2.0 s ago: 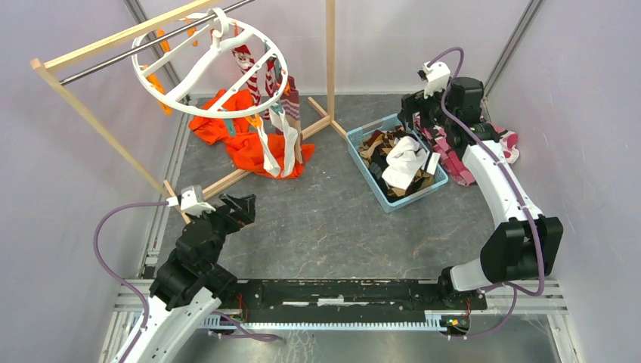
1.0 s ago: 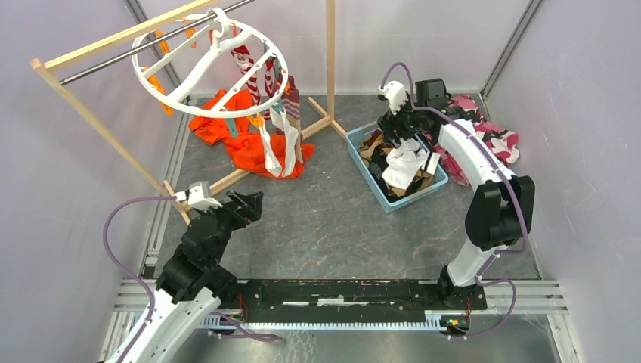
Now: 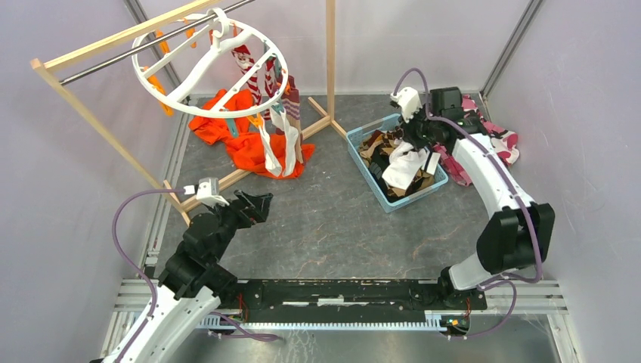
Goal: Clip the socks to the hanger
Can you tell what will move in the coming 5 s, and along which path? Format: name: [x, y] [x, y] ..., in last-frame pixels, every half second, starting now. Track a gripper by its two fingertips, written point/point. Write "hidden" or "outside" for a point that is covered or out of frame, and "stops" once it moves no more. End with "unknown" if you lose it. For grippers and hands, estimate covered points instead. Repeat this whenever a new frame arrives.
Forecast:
white sock with black stripes: [404, 151] [374, 141] [341, 163] [323, 184] [317, 190] [306, 207] [318, 189] [321, 191] [319, 167] [322, 140] [319, 140]
robot's left gripper: [248, 198]/[270, 193] [279, 183]/[294, 191] [299, 181]/[312, 192] [307, 193]/[315, 198] [310, 196]/[310, 196] [310, 183]/[310, 183] [318, 174]/[318, 174] [305, 175]/[309, 174] [290, 202]/[297, 208] [296, 190]/[302, 199] [307, 167]/[309, 180]
robot's right gripper: [405, 138]/[405, 138] [393, 107]/[393, 107] [345, 154]/[345, 154] [328, 167]/[328, 167] [329, 163]/[329, 163] [342, 197]/[335, 168] [324, 211]/[320, 188] [324, 180]/[324, 180] [329, 157]/[329, 157] [321, 133]/[321, 133] [321, 126]/[321, 126]

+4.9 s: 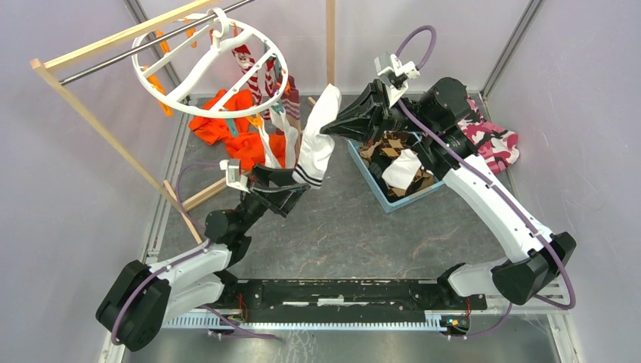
white sock with black stripes: [317, 138] [326, 150] [336, 155] [325, 180] [319, 183] [317, 191] [317, 190] [316, 186] [314, 186] [308, 188] [308, 189]
robot's left gripper: [306, 169]/[309, 183] [307, 175]/[307, 175] [320, 170]/[320, 170] [316, 172]/[316, 172] [308, 175]/[308, 175] [307, 173]/[307, 173] stops
robot's right gripper: [321, 126]/[321, 126] [338, 120]/[338, 120] [345, 148]/[350, 125] [358, 163]/[362, 127] [331, 223]/[324, 191] [315, 208]/[321, 178] [309, 209]/[317, 182] [306, 190]/[311, 182] [300, 197]/[307, 182] [293, 199]/[301, 184] [301, 188]/[302, 187]

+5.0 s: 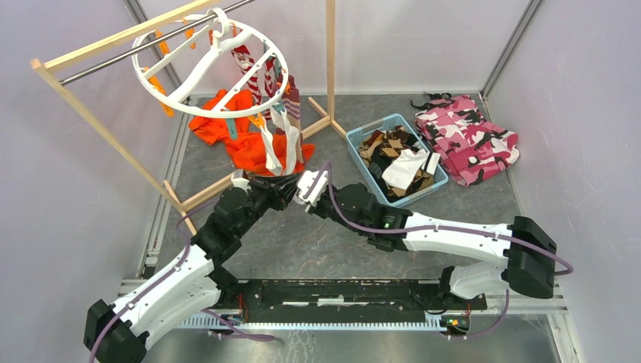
white sock with black stripes: [309, 190] [324, 188] [332, 185] [334, 185] [329, 185] [332, 185] [320, 191] [323, 208] [323, 209] stops
robot's left gripper: [302, 174]/[302, 173] [298, 191]/[296, 178] [306, 190]/[316, 198] [308, 182]/[324, 202] [309, 176]/[325, 192] [324, 180]/[325, 182] [315, 190]/[315, 190] [318, 205]/[318, 205] [319, 206]/[319, 206] [316, 205]/[316, 205] [313, 200]/[317, 207]
robot's right gripper: [302, 188]/[303, 187] [326, 176]/[326, 175] [334, 170]/[335, 169] [329, 170]/[330, 170] [328, 171]/[328, 171] [327, 172]/[327, 172] [330, 186]/[331, 165] [332, 215]/[317, 185] [322, 212]/[312, 190] [322, 203]/[318, 192] [321, 200]/[321, 200]

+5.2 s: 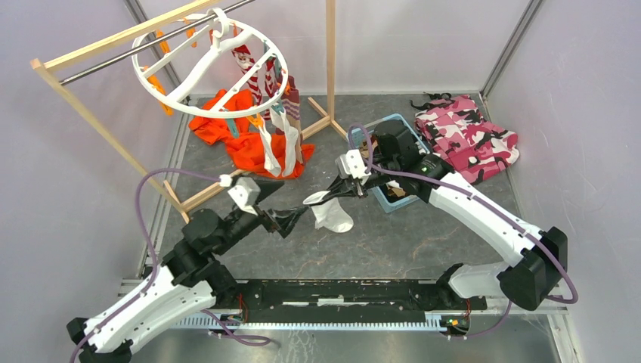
robot's left gripper: [287, 182]/[308, 204] [247, 166]/[273, 176] [247, 180]/[276, 184] [231, 178]/[257, 175] [239, 155]/[257, 161] [232, 137]/[243, 154] [222, 126]/[240, 139] [220, 125]/[238, 136] [216, 114]/[233, 125] [219, 112]/[236, 122] [223, 112]/[235, 118]

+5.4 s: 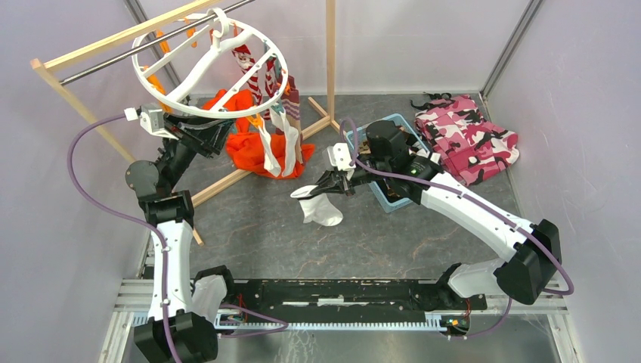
white sock with black stripes: [317, 207] [308, 205] [275, 192] [257, 178] [256, 172] [255, 170] [255, 169] [257, 168] [263, 161] stops
robot's right gripper: [310, 191]/[310, 191] [305, 193]/[305, 193] [265, 164]/[265, 164] [248, 153]/[248, 153] [244, 145]/[244, 145] [244, 143]/[244, 143] [244, 141]/[244, 141] [247, 140]/[247, 140] [251, 140]/[251, 140] [258, 136]/[258, 136] [257, 139]/[257, 139]

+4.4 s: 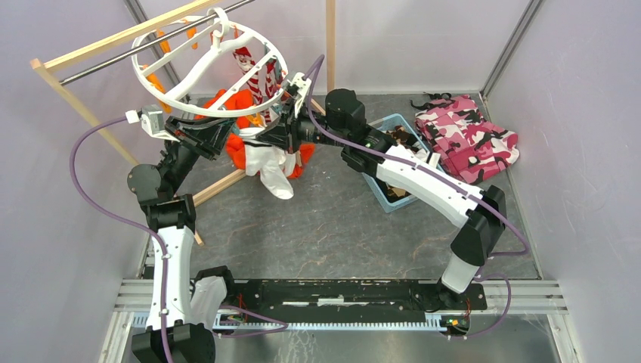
robot's right gripper: [257, 136]/[257, 136] [258, 139]/[258, 139] [256, 140]/[256, 140] [254, 143]/[254, 143] [254, 138]/[254, 138] [254, 136]/[254, 136] [253, 131]/[253, 131] [255, 131]/[255, 131] [252, 128]/[252, 128] [247, 132]/[247, 132] [246, 126]/[246, 126]

